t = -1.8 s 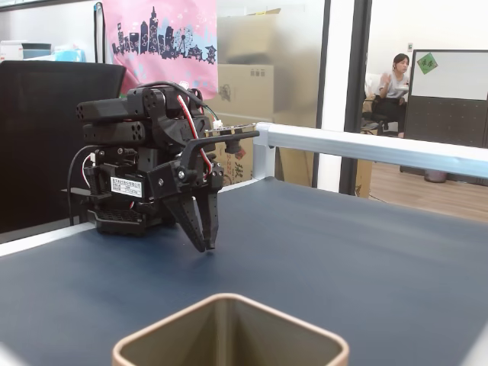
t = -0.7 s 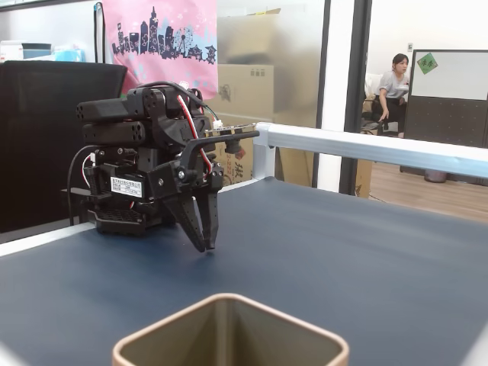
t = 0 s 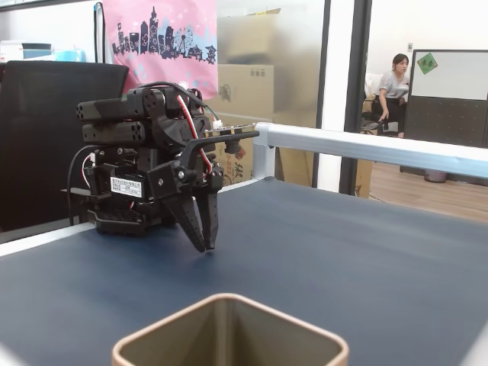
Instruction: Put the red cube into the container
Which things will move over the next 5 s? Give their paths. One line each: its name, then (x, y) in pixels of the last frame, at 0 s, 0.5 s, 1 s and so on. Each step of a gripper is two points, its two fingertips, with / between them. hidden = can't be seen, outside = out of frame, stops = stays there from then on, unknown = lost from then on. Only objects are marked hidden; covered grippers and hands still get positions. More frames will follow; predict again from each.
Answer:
gripper: (196, 248)/(197, 249) (196, 248)/(197, 249) (196, 248)/(197, 249) (206, 249)/(206, 249) (242, 228)/(242, 228) (202, 204)/(202, 204) (93, 199)/(92, 199) (11, 188)/(10, 188) outside outside outside

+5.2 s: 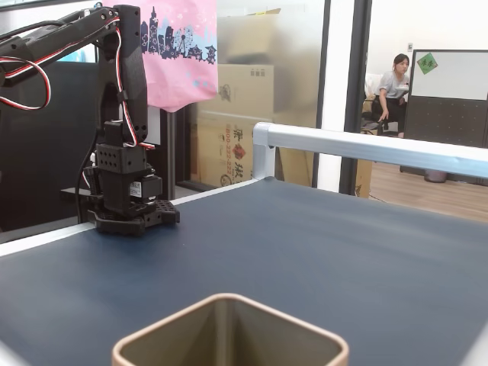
red cube: hidden hidden hidden hidden (63, 148) (78, 148) (144, 196) (195, 246) hidden hidden hidden
gripper: outside outside outside outside outside (52, 169)/(41, 152) (100, 247)/(94, 227) (161, 317)/(161, 298) (162, 335)/(162, 319) (162, 360)/(162, 346) outside/(162, 335)

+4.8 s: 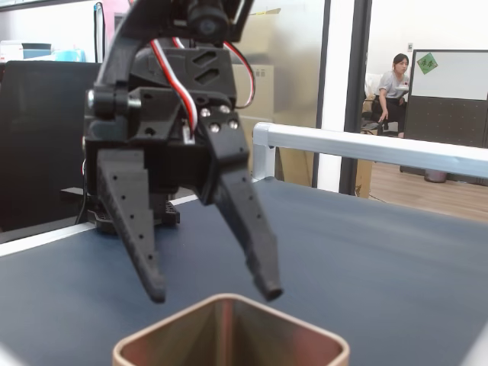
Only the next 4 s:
gripper: outside/(162, 350) (161, 364)/(167, 315) (162, 361)/(165, 302) (171, 360)/(173, 343) (350, 148)/(350, 147) (312, 154)/(312, 154) (247, 224)/(247, 224) (203, 250)/(203, 250) (195, 250)/(198, 250)

